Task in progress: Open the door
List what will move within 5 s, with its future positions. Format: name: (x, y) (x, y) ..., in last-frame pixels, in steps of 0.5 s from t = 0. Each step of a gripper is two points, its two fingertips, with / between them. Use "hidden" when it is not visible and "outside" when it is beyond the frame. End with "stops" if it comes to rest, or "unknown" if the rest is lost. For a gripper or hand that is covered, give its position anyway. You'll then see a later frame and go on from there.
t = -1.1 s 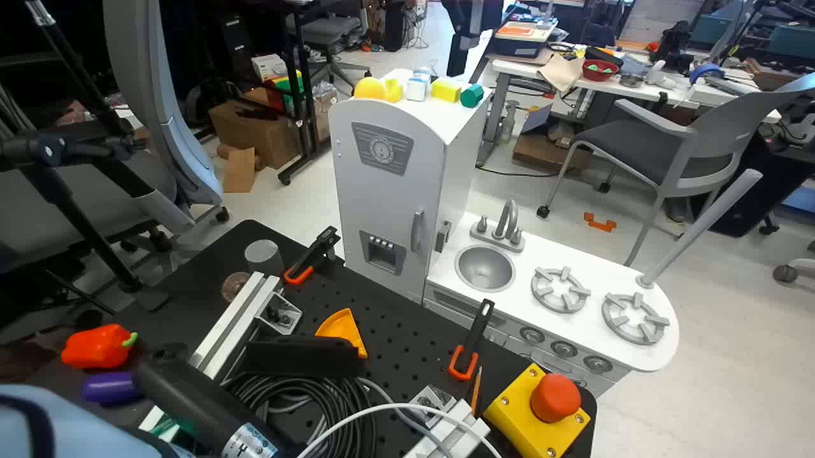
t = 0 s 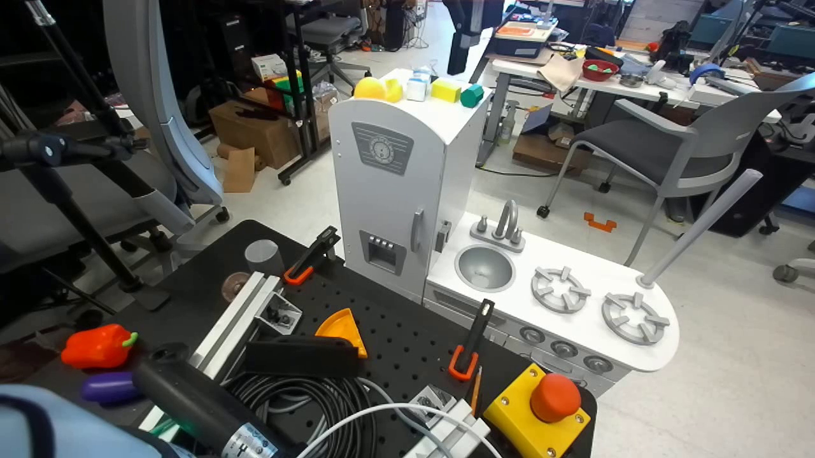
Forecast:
white toy fridge door: (386, 198) (386, 198) (386, 198) (386, 198) (386, 198) (386, 198) (386, 198) (386, 198) (386, 198) (367, 196) (346, 193)
gripper: (454, 70)/(398, 49) (454, 70)/(398, 49) (454, 70)/(398, 49) (454, 70)/(398, 49) (459, 80)/(405, 56) (471, 103)/(433, 70) (478, 107)/(446, 77) (468, 129)/(442, 102) (451, 148)/(427, 123) (429, 163)/(401, 140) (410, 204)/(378, 181)

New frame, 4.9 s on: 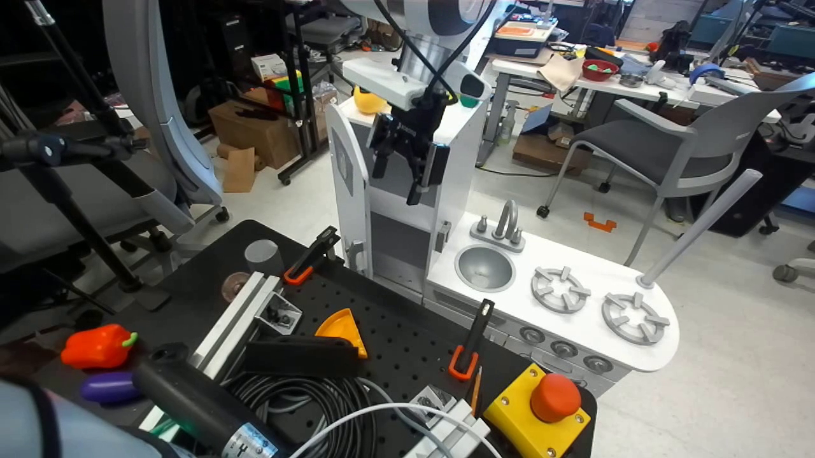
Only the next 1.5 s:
white toy fridge door: (350, 195) (318, 184) stops
gripper: (412, 199)/(380, 176) (401, 233)/(367, 208) (398, 249)/(362, 223) (429, 221)/(387, 197)

